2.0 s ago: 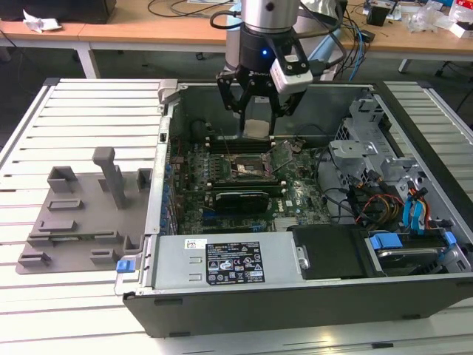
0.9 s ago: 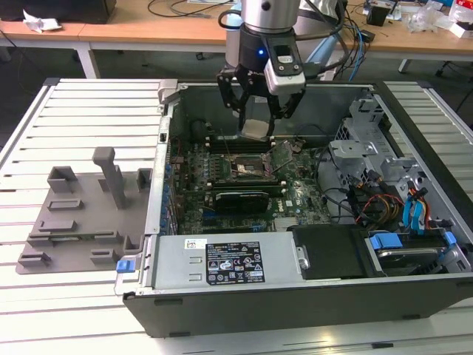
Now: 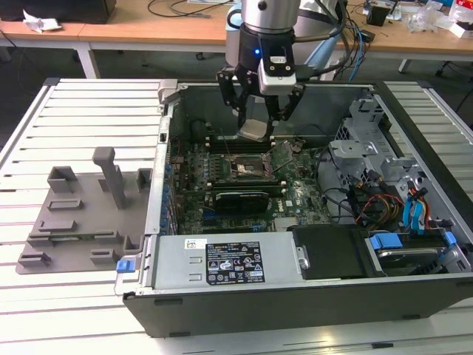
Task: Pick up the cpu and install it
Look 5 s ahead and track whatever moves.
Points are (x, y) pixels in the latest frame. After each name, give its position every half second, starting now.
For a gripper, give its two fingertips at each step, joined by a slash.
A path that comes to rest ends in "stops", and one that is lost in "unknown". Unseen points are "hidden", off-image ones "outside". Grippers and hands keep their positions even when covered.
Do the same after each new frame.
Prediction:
gripper: (266, 142)/(243, 135) (265, 142)/(243, 135) (264, 143)/(243, 134) (263, 143)/(243, 134) (262, 144)/(243, 133) (261, 144)/(243, 133) (260, 145)/(243, 132) (259, 145)/(243, 132) stops

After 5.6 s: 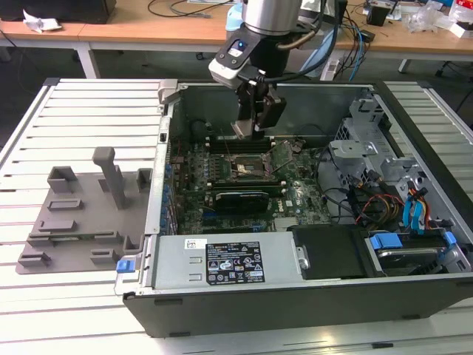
gripper: (254, 146)/(244, 130) (253, 146)/(245, 130) (253, 146)/(245, 130) (253, 146)/(245, 130) (252, 145)/(245, 129) (252, 145)/(245, 129) (251, 145)/(246, 129) (250, 145)/(246, 129) (249, 145)/(246, 129) (251, 145)/(248, 129) (257, 145)/(254, 129)

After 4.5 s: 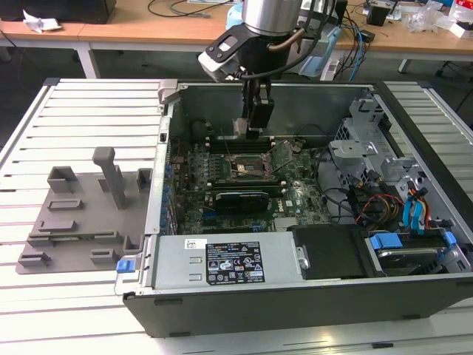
silver square CPU: (246, 127) (250, 128) (254, 128) (254, 131) (254, 134) (253, 136) (253, 137) (253, 138) stops
gripper: (251, 145)/(248, 129) (257, 145)/(254, 129) (258, 145)/(254, 129) (258, 150)/(253, 134) (257, 151)/(253, 135) (257, 152)/(253, 136) (257, 153)/(253, 136) (257, 153)/(253, 137) stops

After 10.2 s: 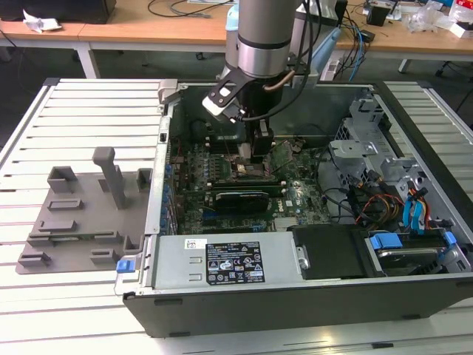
silver square CPU: (251, 152) (251, 152) (251, 154) (251, 156) (251, 158) (251, 160) (250, 162) stops
gripper: (255, 166)/(251, 150) (255, 167)/(251, 151) (255, 169)/(251, 153) (255, 169)/(251, 153) (254, 171)/(251, 155) (254, 173)/(251, 158) (253, 176)/(250, 160) stops

